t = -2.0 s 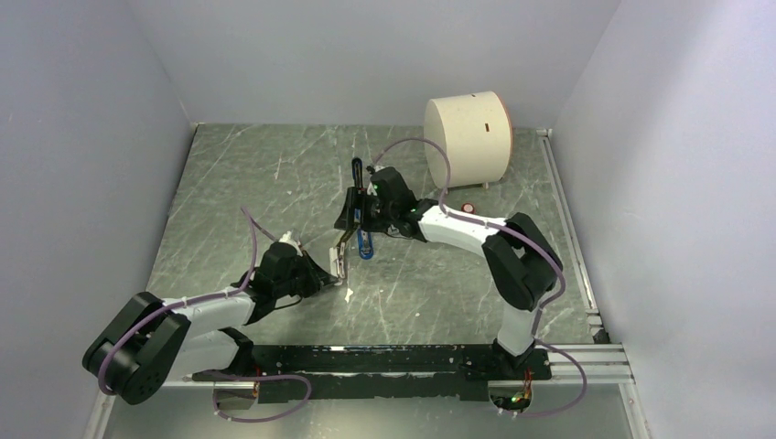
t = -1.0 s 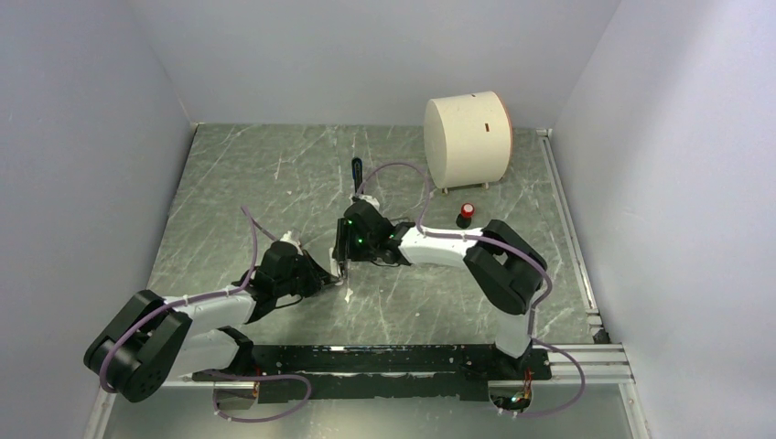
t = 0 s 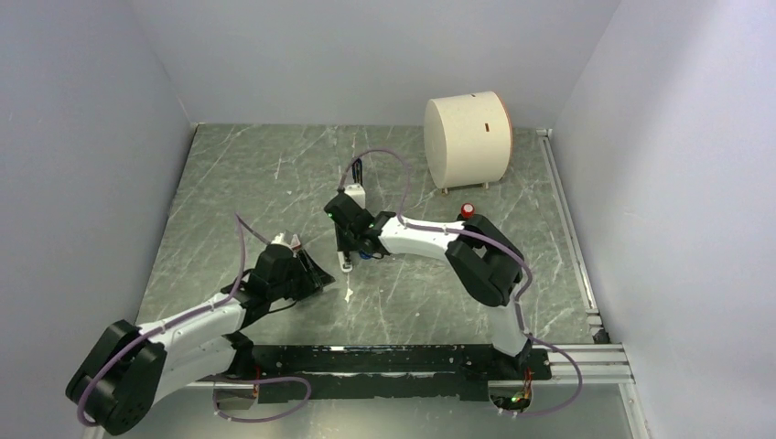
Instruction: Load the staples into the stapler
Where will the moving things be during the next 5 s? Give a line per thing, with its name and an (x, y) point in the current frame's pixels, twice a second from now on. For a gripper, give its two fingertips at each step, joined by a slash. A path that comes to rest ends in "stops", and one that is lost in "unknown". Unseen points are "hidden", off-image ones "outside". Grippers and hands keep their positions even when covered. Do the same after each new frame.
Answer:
robot's left gripper: (321, 285)/(333, 278) (304, 266)/(318, 259) (292, 274)/(311, 263) (296, 263)/(319, 254) (296, 226)/(320, 227) (283, 229)/(309, 230) (286, 234)/(311, 235) (288, 233)/(314, 232) (290, 233)/(316, 232) (288, 233)/(314, 232) (283, 232)/(310, 230)
robot's right gripper: (340, 243)/(347, 242) (331, 239)/(338, 237) (325, 243)/(342, 238) (351, 218)/(364, 216) (402, 218)/(407, 218) (399, 236)/(406, 235) (395, 226)/(401, 226) (390, 221)/(398, 220) stops

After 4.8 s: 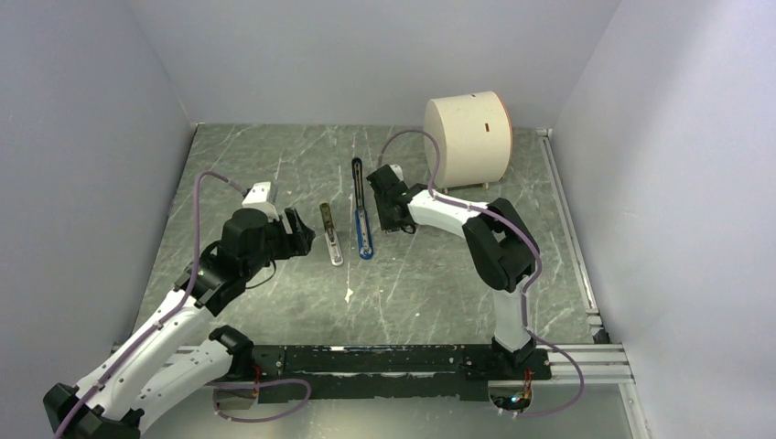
robot's right gripper: (388, 225)/(398, 223) (390, 224)/(395, 223) (391, 220)/(395, 220) (397, 237)/(402, 237) (391, 264)/(396, 263) (391, 270)/(399, 268) (388, 268)/(397, 266) (390, 269)/(399, 266) (391, 269)/(396, 268) (387, 250)/(391, 249) (366, 226)/(370, 225)

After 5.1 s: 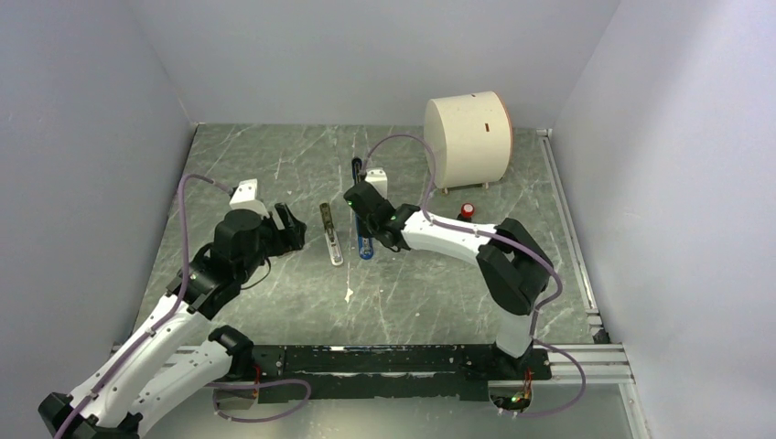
robot's right gripper: (364, 224)/(368, 224) (361, 223)/(364, 222) (360, 223)/(364, 222) (360, 222)/(364, 221) (361, 221)/(365, 220) (361, 222)/(365, 221) (361, 222)/(365, 221) (362, 223)/(365, 222) (364, 227)/(367, 226) (361, 229)/(371, 227) (379, 210)/(387, 209)

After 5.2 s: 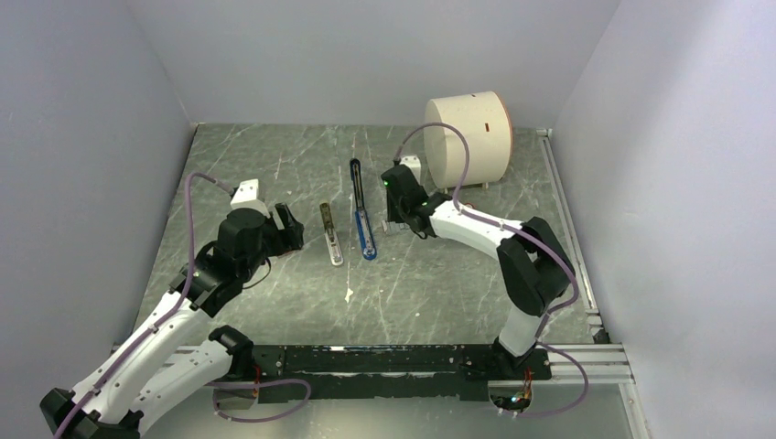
robot's right gripper: (393, 211)/(403, 210) (397, 228)/(407, 227) (401, 226)/(407, 225) (399, 223)/(406, 222) (400, 222)/(404, 221) (398, 220)/(406, 219) (397, 203)/(401, 203) (404, 216)/(408, 216) (413, 240)/(418, 239) (400, 229)/(412, 226) (396, 236)/(405, 233)

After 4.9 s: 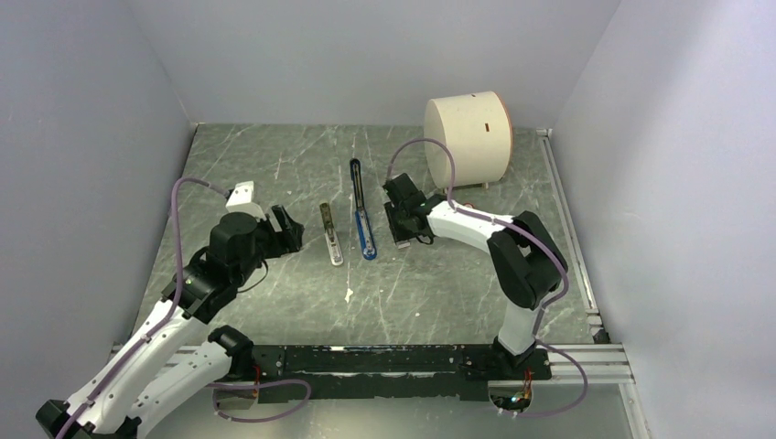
robot's right gripper: (397, 236)/(406, 233) (396, 238)/(404, 236) (396, 237)/(401, 235) (394, 227)/(399, 225) (379, 266)/(383, 263) (372, 282)/(380, 277) (368, 277)/(383, 272) (372, 280)/(385, 277) (376, 285)/(388, 282) (378, 286)/(388, 283) (376, 296)/(386, 286)

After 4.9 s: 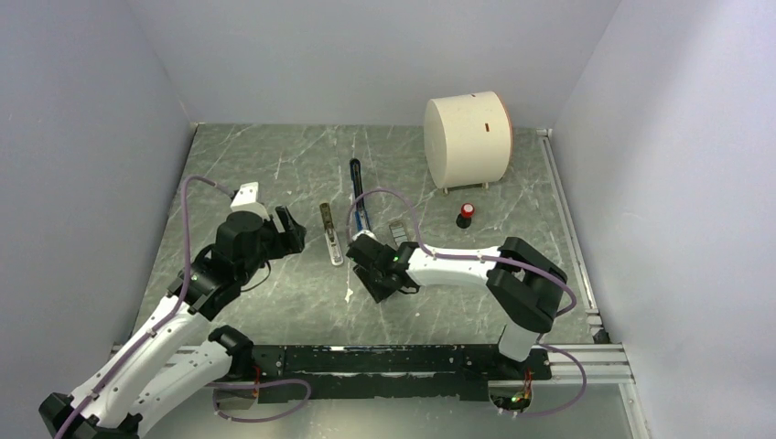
robot's left gripper: (275, 232)/(304, 228) (266, 233)/(295, 227) (253, 235)/(282, 225) (257, 235)/(286, 226) (259, 236)/(288, 227) (259, 235)/(288, 226) (277, 245)/(304, 240) stops
robot's right gripper: (377, 294)/(387, 286) (375, 297)/(378, 285) (380, 303)/(379, 290) (380, 300)/(379, 287) (378, 297)/(377, 282) (369, 255)/(377, 248) (385, 282)/(404, 284) (384, 282)/(398, 287) (381, 283)/(390, 286) stops

